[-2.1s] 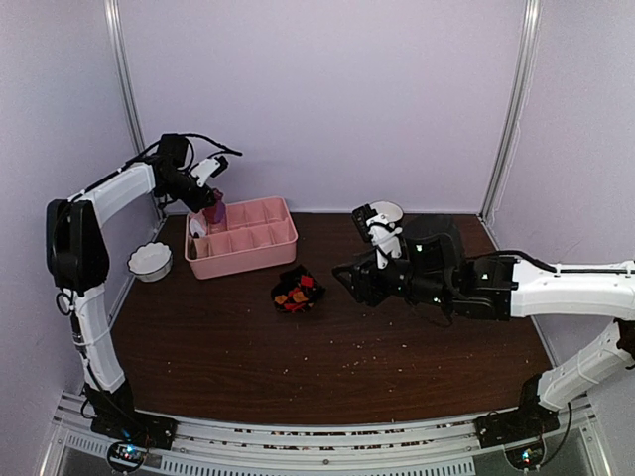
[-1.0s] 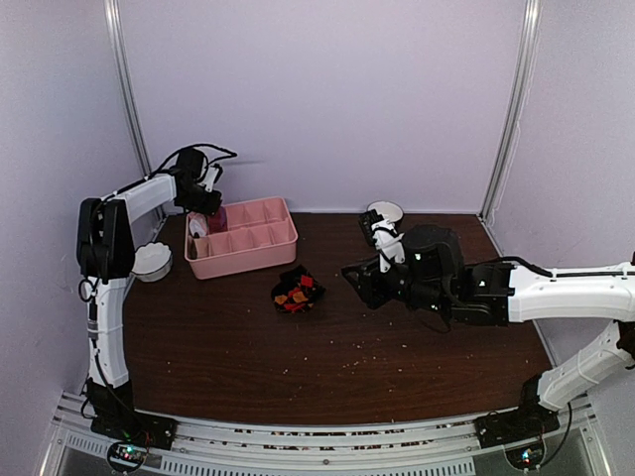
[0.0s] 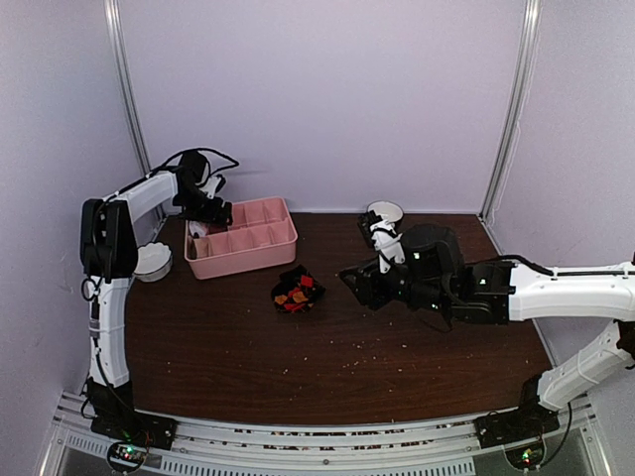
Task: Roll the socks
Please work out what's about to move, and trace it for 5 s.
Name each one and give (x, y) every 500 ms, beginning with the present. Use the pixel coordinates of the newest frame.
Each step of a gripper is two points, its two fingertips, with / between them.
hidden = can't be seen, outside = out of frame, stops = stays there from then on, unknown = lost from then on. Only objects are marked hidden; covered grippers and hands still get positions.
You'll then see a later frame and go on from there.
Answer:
black, red and orange argyle sock: (297, 292) (297, 292) (296, 292) (307, 299) (339, 332) (344, 338) (339, 339) stops
robot's left gripper: (207, 218)/(232, 223) (171, 185)/(200, 198) (195, 246)/(211, 263) (224, 263)/(235, 281) (263, 279)/(269, 300) (311, 288)/(314, 305) (327, 301)/(331, 309) (330, 306)/(334, 313) (331, 307)/(332, 307) (333, 296)/(333, 297) (312, 281)/(319, 290)
robot's right gripper: (341, 274)/(360, 265) (320, 273)/(340, 267) (304, 298)/(315, 296) (321, 310)/(321, 310) (358, 352)/(358, 352) (361, 357)/(361, 357) (354, 360)/(354, 360) (345, 356)/(345, 356) (340, 356)/(343, 356) (354, 327)/(365, 325) (348, 304)/(361, 300)

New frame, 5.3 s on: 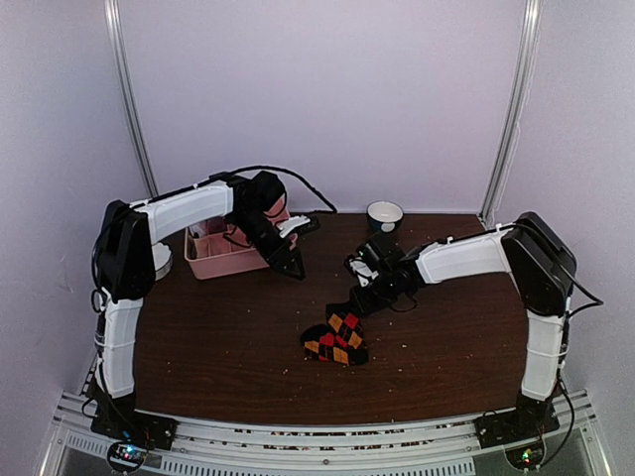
black, red and orange argyle sock: (337, 336) (337, 326) (335, 294) (337, 260) (339, 269) (331, 280) (316, 311) (301, 343) (303, 339) (303, 335) (308, 327)
robot's left gripper: (294, 269)/(304, 279) (287, 267)/(297, 277) (270, 257)/(281, 266) (254, 243)/(266, 251) (252, 244)/(263, 252) (250, 244)/(262, 252) (244, 242)/(256, 250) (242, 254)/(252, 263) (249, 291)/(253, 302) (258, 325)/(254, 341) (267, 336)/(261, 354)
robot's right gripper: (351, 310)/(361, 306) (347, 308)/(347, 308) (337, 255)/(337, 255) (343, 191)/(343, 191) (331, 275)/(331, 275) (337, 207)/(337, 207) (301, 269)/(301, 269) (269, 343)/(279, 334) (312, 301)/(315, 300) (322, 314)/(322, 314) (327, 297)/(333, 295)

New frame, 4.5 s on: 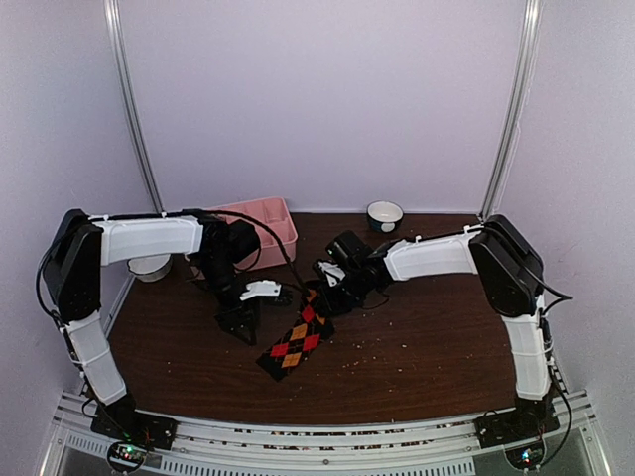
black, red and orange argyle sock: (303, 334) (309, 326) (307, 326) (314, 321) (328, 312) stops
robot's left gripper: (258, 327)/(254, 343) (268, 335)/(262, 354) (245, 286)/(248, 313) (207, 256)/(221, 284) (241, 283)/(244, 319) (257, 294)/(256, 330) (260, 296)/(257, 332) (253, 302)/(252, 336) (247, 304)/(246, 335) (247, 305)/(246, 335) (267, 320)/(263, 347)
robot's right gripper: (322, 313)/(323, 313) (328, 297)/(334, 295) (305, 315)/(314, 309) (313, 331)/(317, 329) (321, 326)/(335, 319) (313, 331)/(333, 319) (308, 344)/(327, 325) (311, 360)/(320, 343) (314, 364)/(318, 353) (320, 358)/(320, 358) (322, 347)/(322, 347)

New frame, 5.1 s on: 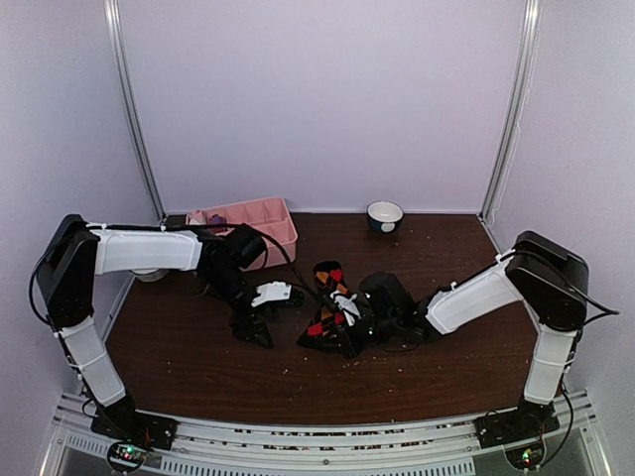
robot's left gripper: (277, 320)/(272, 347) (310, 332)/(304, 349) (310, 335)/(303, 353) (307, 340)/(304, 349) (306, 344)/(306, 346) (303, 347)/(303, 348) (306, 350)/(305, 352) (303, 352)/(303, 354) (303, 352)/(303, 354) (302, 352)/(302, 354) (300, 347)/(299, 355)
robot's right gripper: (319, 345)/(319, 345) (320, 344)/(320, 344) (322, 345)/(322, 345) (323, 339)/(323, 339) (327, 347)/(331, 346) (359, 330)/(385, 322) (382, 310)/(414, 304) (336, 362)/(348, 344) (317, 361)/(324, 345) (319, 357)/(322, 349) (320, 353)/(320, 353)

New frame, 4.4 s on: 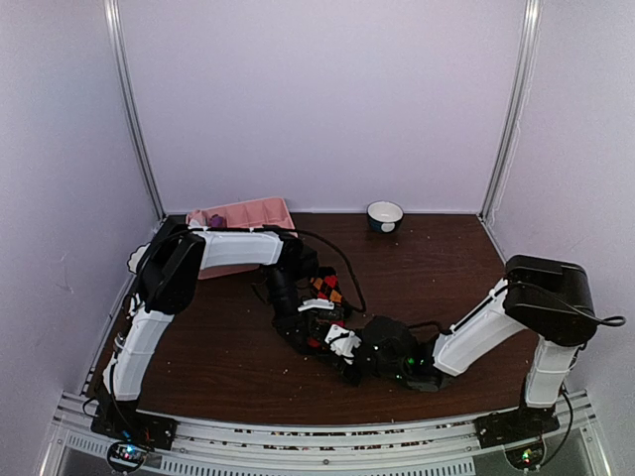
robot's left gripper: (302, 352)/(302, 354) (302, 349)/(301, 355) (293, 307)/(291, 323) (306, 326)/(302, 341) (321, 330)/(319, 341) (320, 338)/(316, 350) (319, 337)/(315, 350) (318, 343)/(316, 348) (318, 350)/(318, 350) (307, 355)/(307, 356) (304, 361)/(304, 361)
robot's right gripper: (318, 357)/(323, 347) (319, 352)/(319, 352) (331, 351)/(332, 351) (335, 345)/(335, 345) (332, 348)/(332, 348) (330, 349)/(330, 349) (330, 352)/(330, 352) (329, 352)/(329, 352) (345, 353)/(351, 350) (352, 364)/(364, 350) (381, 337)/(414, 317)

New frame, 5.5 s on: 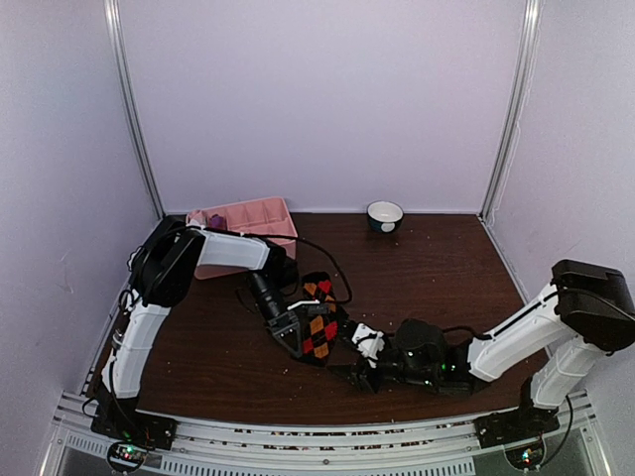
robot's left gripper: (299, 356)/(299, 356) (298, 355)/(298, 355) (299, 354)/(300, 354) (298, 346)/(301, 349) (280, 301)/(284, 329) (295, 315)/(285, 350) (315, 338)/(303, 358) (314, 339)/(304, 356) (321, 321)/(307, 348) (314, 341)/(302, 359) (315, 345)/(310, 354)
robot's right gripper: (329, 368)/(339, 346) (307, 359)/(310, 351) (309, 355)/(310, 353) (318, 357)/(318, 357) (324, 350)/(324, 350) (325, 350)/(325, 350) (328, 350)/(328, 350) stops

